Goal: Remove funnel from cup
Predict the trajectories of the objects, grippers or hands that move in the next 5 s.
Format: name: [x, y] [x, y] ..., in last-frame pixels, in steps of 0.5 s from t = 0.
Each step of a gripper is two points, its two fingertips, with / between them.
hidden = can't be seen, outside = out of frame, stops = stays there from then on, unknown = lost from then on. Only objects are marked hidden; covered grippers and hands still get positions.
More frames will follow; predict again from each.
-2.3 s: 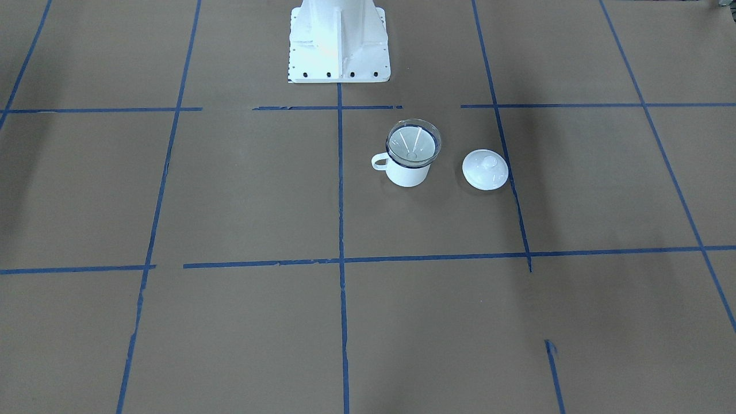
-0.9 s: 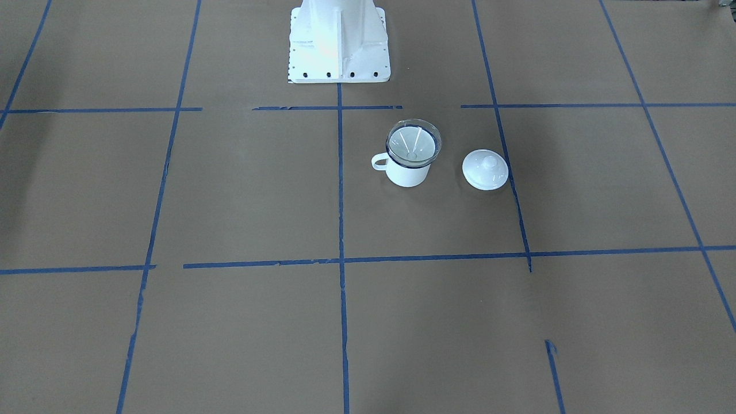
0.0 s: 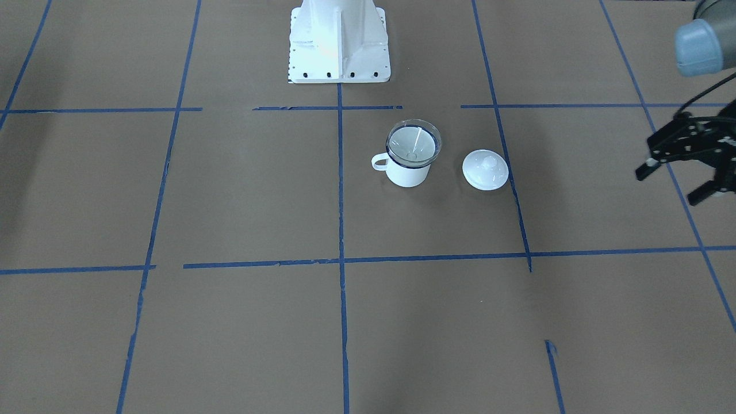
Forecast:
clear plastic funnel: [413, 146] [413, 146] [413, 146] [413, 146] [413, 146] [414, 144] [415, 143] [423, 167] [433, 196] [443, 225] [453, 252]
robot's left gripper: [686, 201]/[637, 178] [521, 173]/[480, 161] [430, 147]/[390, 145] [408, 140]/[369, 145] [406, 141]/[369, 147] [397, 143]/[381, 146] [390, 142]/[388, 142] [405, 141]/[403, 141] [437, 164]/[435, 164] [434, 232]/[433, 232] [455, 300]/[454, 301]

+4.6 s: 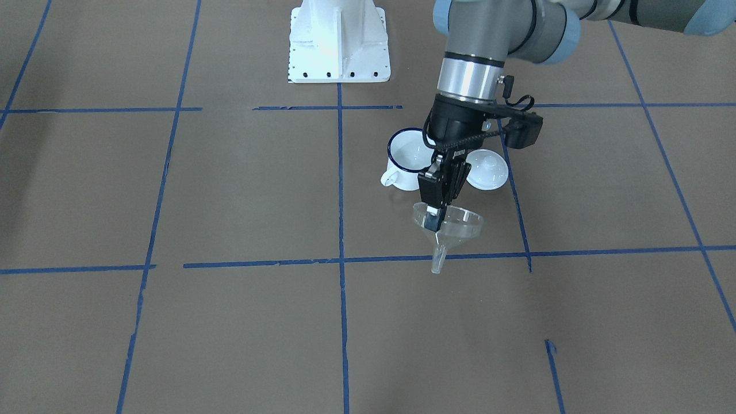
clear plastic funnel: [445, 231] [455, 258] [464, 286] [474, 313] stops
robot's left gripper: [435, 251]/[434, 252] [462, 309]/[462, 310] [475, 321]/[475, 323] [479, 312]/[472, 325] [483, 260]/[455, 269] [481, 200]/[439, 194] [499, 186]/[457, 185] [508, 170]/[466, 175] [512, 164]/[475, 167] [512, 161]/[476, 163] [506, 162]/[475, 164]

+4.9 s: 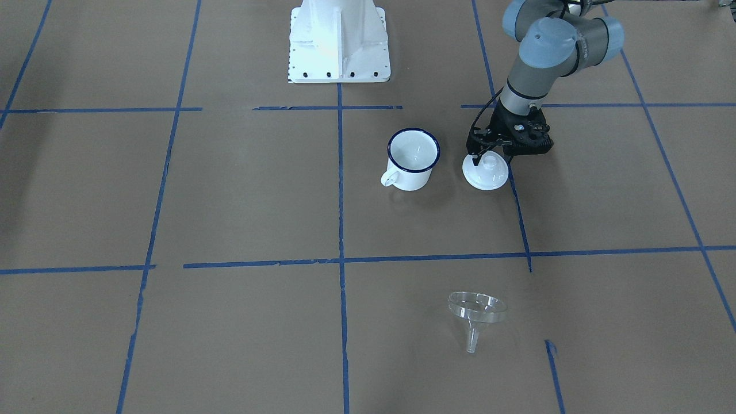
white round lid: [485, 169] [485, 169] [486, 162] [486, 153] [459, 131] [434, 124] [419, 140] [415, 143] stops
robot's left gripper: [507, 162]/[474, 163] [502, 164]/[476, 166] [495, 165]/[481, 166] [497, 150]/[483, 150] [478, 116]/[462, 117] [442, 121]/[426, 123] [430, 137]/[414, 139] [425, 137]/[409, 140] stops

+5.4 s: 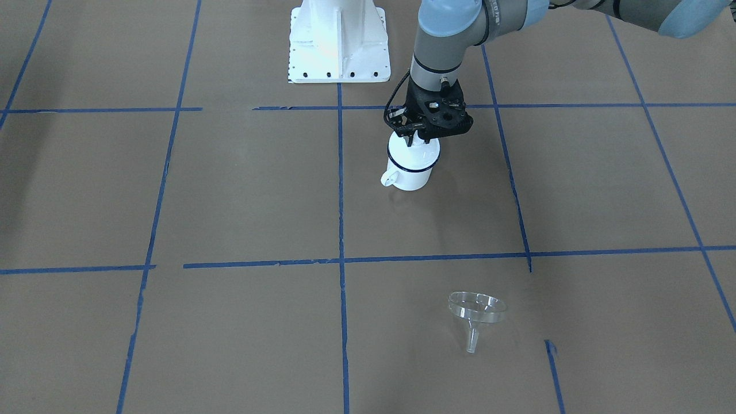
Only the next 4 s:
robot's left gripper: [425, 142]/[410, 145] [428, 143]/[408, 146] [451, 141]/[409, 142] [559, 151]/[510, 143] [734, 152]/[683, 146] outside outside outside outside

